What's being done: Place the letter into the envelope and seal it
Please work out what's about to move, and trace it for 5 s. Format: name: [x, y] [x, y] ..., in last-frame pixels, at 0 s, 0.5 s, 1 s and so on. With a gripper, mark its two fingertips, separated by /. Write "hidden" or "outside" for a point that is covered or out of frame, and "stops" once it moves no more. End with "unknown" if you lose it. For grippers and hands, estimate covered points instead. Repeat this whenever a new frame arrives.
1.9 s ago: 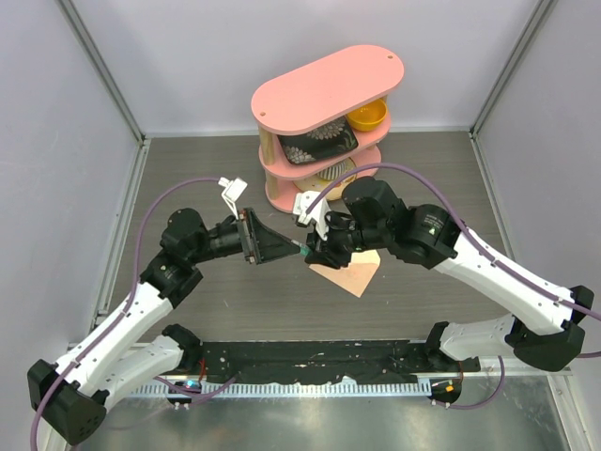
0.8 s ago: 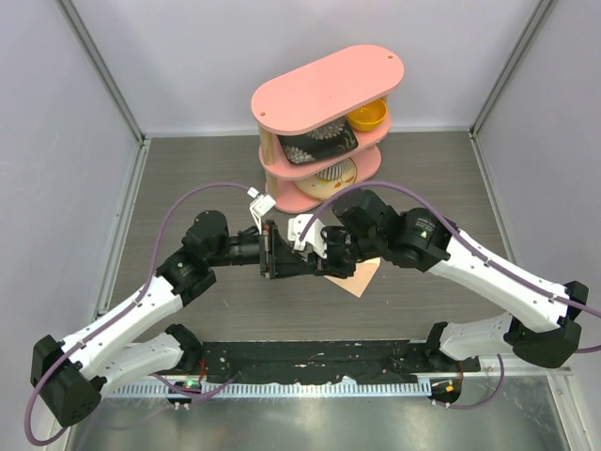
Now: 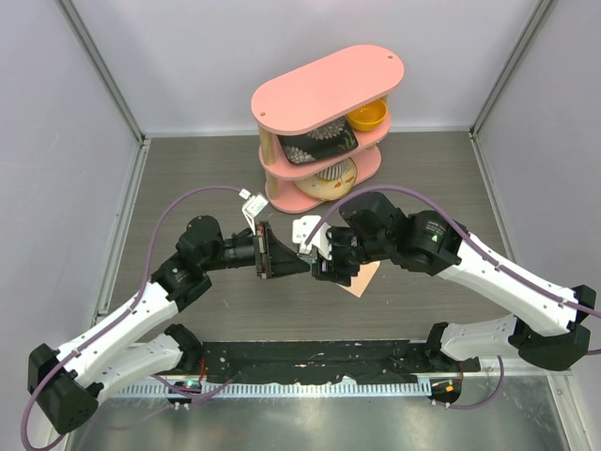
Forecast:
green and white glue stick: [310, 263] [310, 263] [310, 262] [310, 261] [310, 260] [312, 260] [313, 260] [326, 259] [340, 257] stops
robot's left gripper: [308, 263]/[309, 265] [308, 263]/[310, 264] [309, 261]/[310, 263] [309, 258]/[311, 260] [310, 258]/[311, 259] [303, 248]/[306, 251] [311, 258]/[313, 263] [325, 251]/[327, 256] [334, 260]/[336, 265] stops
robot's right gripper: [317, 277]/[317, 253] [316, 268]/[316, 259] [316, 265]/[316, 260] [316, 268]/[316, 260] [314, 274]/[320, 240] [363, 229]/[381, 215] [366, 240]/[382, 235] [358, 242]/[368, 239] [361, 250]/[361, 250] [358, 249]/[358, 249] [356, 251]/[356, 251]

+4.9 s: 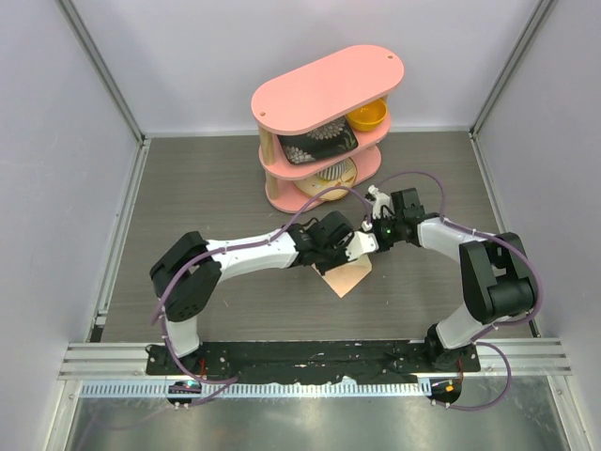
robot's right gripper: [356, 251]/[356, 251] [356, 252]/[356, 252] [355, 253]/[355, 253] [354, 253]/[354, 253] [353, 253]/[354, 253] [352, 253]/[353, 253] [352, 254]/[352, 254] [352, 254]/[352, 254] [352, 253]/[352, 253] [351, 253]/[353, 253] [370, 243]/[379, 243]

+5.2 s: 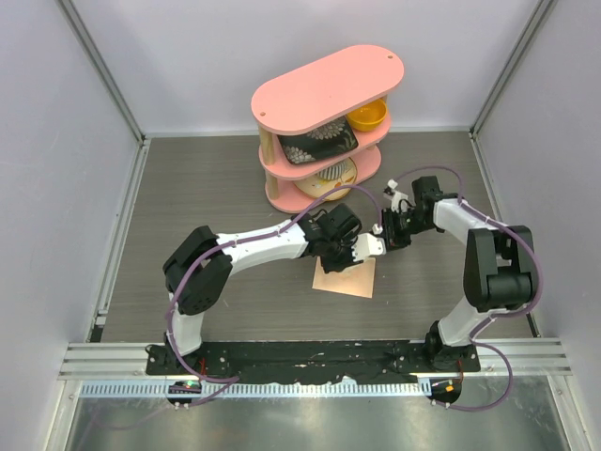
robot's right gripper: [370, 251]/[372, 251] [364, 278]/[364, 278] stops

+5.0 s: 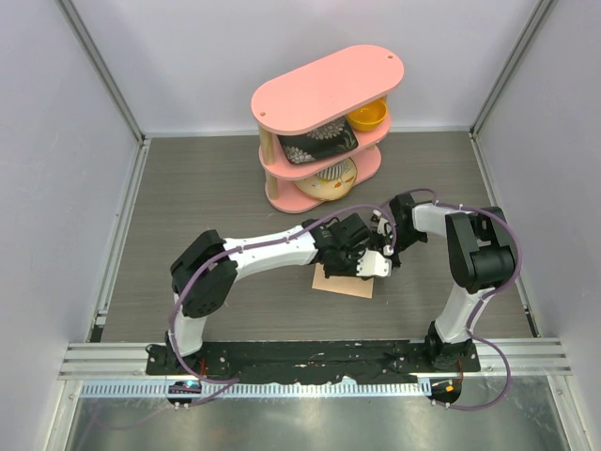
green and white glue stick: [347, 263] [348, 263] [349, 264] [349, 264] [353, 267] [357, 270] [357, 270] [355, 270] [358, 262] [344, 236] [326, 240]
robot's left gripper: [341, 269]/[341, 274] [347, 268]/[347, 273] [348, 270]/[347, 275] [341, 269]/[341, 274] [342, 263]/[341, 269] [349, 272]/[348, 277] [345, 263]/[343, 268] [346, 268]/[344, 272] [353, 268]/[352, 273] [350, 230]/[351, 235] [318, 231]/[320, 233]
robot's right gripper: [364, 279]/[364, 279] [364, 279]/[364, 279] [364, 279]/[364, 279] [364, 279]/[364, 279] [364, 279]/[364, 279] [364, 279]/[364, 279] [364, 279]/[364, 279] [364, 279]/[364, 279] [364, 279]/[364, 279] [364, 278]/[364, 278] [358, 257]/[369, 257]

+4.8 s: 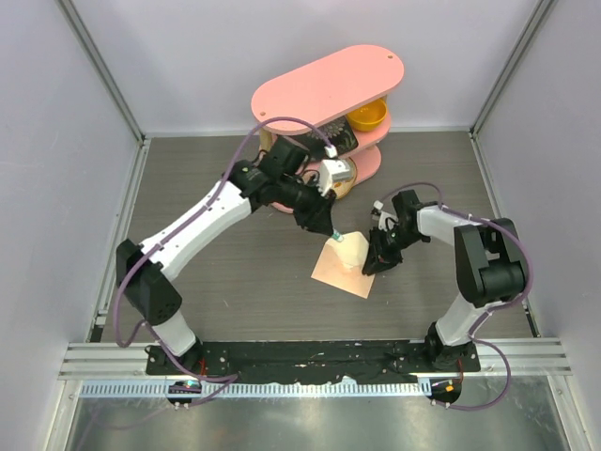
green and white glue stick: [332, 233] [318, 248] [318, 253] [320, 254] [322, 241] [322, 222] [321, 217] [318, 227] [310, 254] [305, 277] [316, 272]
robot's left gripper: [331, 228]/[333, 232] [313, 244]/[315, 246] [316, 252]/[318, 254] [319, 251]/[321, 252] [320, 242]/[326, 245] [315, 202]/[322, 205] [325, 207]/[329, 207] [326, 218]/[327, 218] [311, 265]/[313, 265] [307, 277]/[309, 276] [309, 277]/[312, 276]
robot's right gripper: [364, 273]/[367, 273] [359, 239]/[372, 227] [331, 265]/[337, 239] [323, 269]/[327, 250] [323, 260]/[325, 254] [323, 234]/[326, 231] [318, 227]/[321, 226] [319, 230]/[329, 224] [368, 236]/[381, 226] [362, 251]/[371, 239] [367, 238]/[367, 238]

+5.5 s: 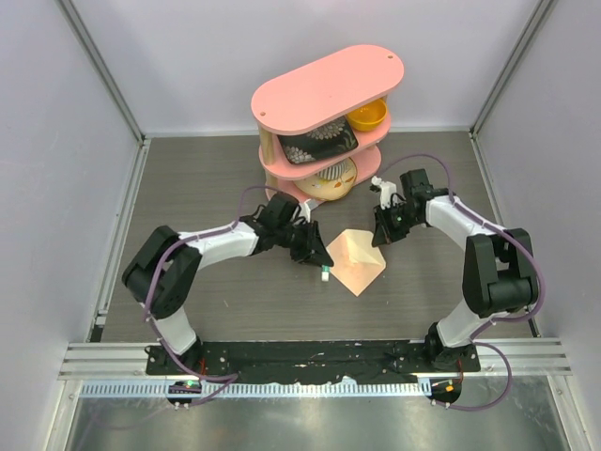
peach paper envelope: [353, 261] [351, 265] [348, 267] [348, 267] [347, 268] [345, 270] [345, 270] [345, 270] [343, 271] stops
green and white glue stick: [326, 267] [330, 270] [329, 269] [327, 269] [326, 268] [328, 266] [345, 257] [337, 253] [344, 265] [333, 265] [323, 261]
robot's left gripper: [329, 265]/[332, 264] [334, 267]/[337, 266] [331, 268]/[334, 267] [329, 268]/[332, 268] [329, 268]/[332, 268] [327, 265]/[330, 265] [346, 255]/[349, 254] [337, 250]/[340, 249] [348, 263]/[351, 263] [336, 266]/[340, 266] [328, 259]/[331, 259]
robot's right gripper: [374, 245]/[375, 245] [370, 251]/[371, 251] [355, 263]/[364, 262] [374, 221]/[380, 221] [363, 251]/[365, 251] [355, 266]/[357, 266] [356, 266]/[357, 266] [357, 267]/[358, 267] [356, 269]/[357, 269] [355, 271]/[356, 271] [349, 269]/[350, 270]

